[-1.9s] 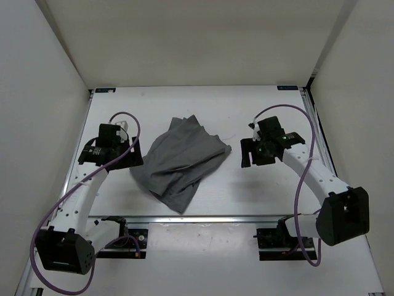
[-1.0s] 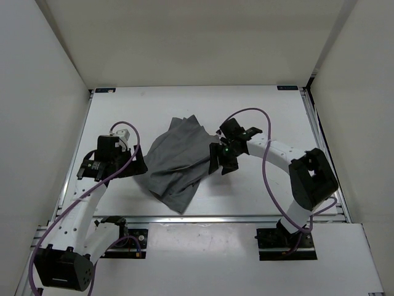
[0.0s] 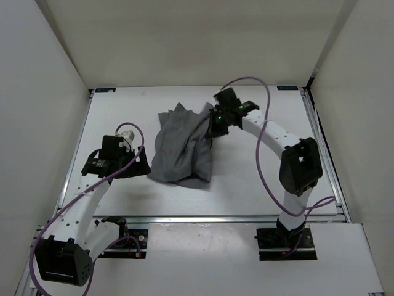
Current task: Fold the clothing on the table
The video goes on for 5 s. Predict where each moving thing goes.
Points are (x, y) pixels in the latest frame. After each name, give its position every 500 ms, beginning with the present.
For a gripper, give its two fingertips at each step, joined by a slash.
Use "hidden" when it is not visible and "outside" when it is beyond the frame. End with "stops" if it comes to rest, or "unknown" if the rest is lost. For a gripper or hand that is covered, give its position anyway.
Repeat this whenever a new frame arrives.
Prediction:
grey pleated skirt: (183, 147) (198, 135) (201, 132) (200, 132) (198, 132) (197, 132) (196, 133) (203, 135) (215, 141) (201, 135) (211, 142)
robot's left gripper: (132, 173)/(150, 170) (135, 173)/(152, 170) (137, 174)/(155, 172) (136, 175)/(154, 173) (135, 176)/(152, 173) (134, 177)/(151, 174) (134, 177)/(151, 174) (137, 178)/(153, 174) (159, 178)/(171, 174) (151, 176)/(165, 171) (152, 177)/(165, 172)
robot's right gripper: (207, 137)/(207, 137) (236, 144)/(246, 145) (228, 148)/(236, 150) (225, 143)/(232, 145) (219, 147)/(225, 149) (220, 149)/(227, 150) (220, 154)/(220, 154) (240, 139)/(240, 139) (254, 159)/(254, 159) (198, 112)/(198, 112) (248, 164)/(248, 164)

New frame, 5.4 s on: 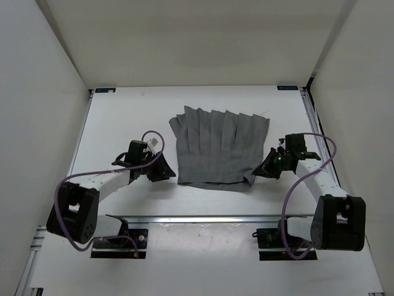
grey pleated skirt: (219, 148) (222, 148) (223, 149) (218, 154) (213, 159) (214, 159) (215, 159) (216, 160) (216, 156) (216, 141) (210, 130)
robot's left gripper: (169, 177)/(175, 174) (175, 179)/(180, 177) (191, 179)/(191, 179) (176, 161)/(176, 161) (168, 187)/(168, 187) (169, 188)/(169, 188) (166, 187)/(171, 186) (164, 189)/(174, 187) (177, 190)/(182, 189) (176, 151)/(176, 151) (173, 136)/(173, 136)
robot's right gripper: (254, 173)/(254, 173) (255, 174)/(255, 174) (258, 175)/(258, 175) (257, 173)/(257, 173) (255, 180)/(260, 185) (245, 186)/(253, 192) (244, 196)/(244, 196) (255, 194)/(255, 194) (255, 196)/(255, 196) (255, 163)/(255, 163) (257, 131)/(257, 131)

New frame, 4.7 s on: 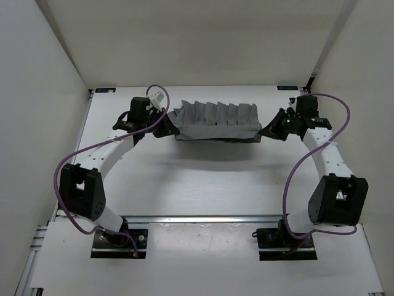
grey pleated skirt: (216, 123) (206, 134) (214, 153) (214, 107) (212, 127) (209, 165) (209, 165) (209, 165) (209, 167) (208, 160) (209, 153)
robot's left gripper: (178, 132)/(178, 132) (164, 115)/(164, 115) (167, 115)/(167, 115) (176, 75)/(176, 75) (172, 169)/(176, 166) (165, 187)/(175, 182) (165, 208)/(174, 203) (173, 203)/(175, 202) (173, 203)/(173, 203) (168, 183)/(168, 183) (171, 154)/(171, 154)
robot's right gripper: (261, 133)/(261, 133) (254, 124)/(254, 124) (268, 101)/(268, 101) (271, 70)/(271, 70) (252, 161)/(254, 162) (249, 171)/(259, 176) (250, 199)/(260, 203) (251, 203)/(260, 207) (252, 206)/(252, 206) (254, 182)/(254, 182) (249, 152)/(249, 152)

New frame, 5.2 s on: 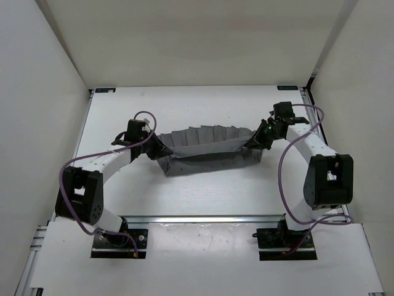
grey pleated skirt: (209, 150) (208, 144) (207, 142) (207, 142) (205, 143) (210, 148) (213, 151) (199, 151) (198, 151) (204, 151) (210, 155)
robot's left gripper: (171, 152)/(171, 152) (159, 131)/(162, 124) (166, 143)/(172, 140) (154, 157)/(161, 154) (156, 168)/(162, 165) (175, 167)/(182, 165) (184, 171)/(190, 169) (181, 172)/(187, 170) (161, 165)/(168, 164) (199, 146)/(202, 145) (211, 149)/(213, 148)
robot's right gripper: (247, 146)/(247, 146) (248, 113)/(260, 121) (270, 130)/(286, 138) (256, 135)/(268, 143) (243, 141)/(245, 143) (253, 157)/(253, 157) (238, 146)/(238, 146) (191, 147)/(191, 147) (222, 143)/(222, 143) (240, 146)/(240, 146) (247, 158)/(247, 158)

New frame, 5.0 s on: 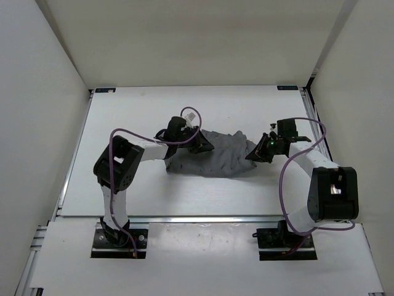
grey pleated skirt: (210, 155) (208, 155) (208, 155) (208, 155) (205, 155) (200, 155) (199, 155) (200, 154) (198, 156) (195, 158) (192, 158)
robot's left gripper: (212, 149)/(214, 148) (213, 144)/(214, 144) (211, 136)/(215, 135) (207, 148)/(210, 148) (212, 151)/(214, 151) (212, 152)/(215, 152) (166, 132)/(170, 132) (170, 161)/(173, 160) (180, 165)/(183, 164) (159, 156)/(164, 155) (174, 139)/(176, 139)
robot's right gripper: (247, 158)/(247, 158) (245, 157)/(245, 157) (246, 156)/(246, 156) (245, 158)/(245, 158) (248, 152)/(248, 152) (217, 142)/(217, 142) (222, 143)/(222, 143) (211, 138)/(211, 138) (184, 145)/(184, 145) (184, 150)/(189, 152) (203, 150)/(203, 150)

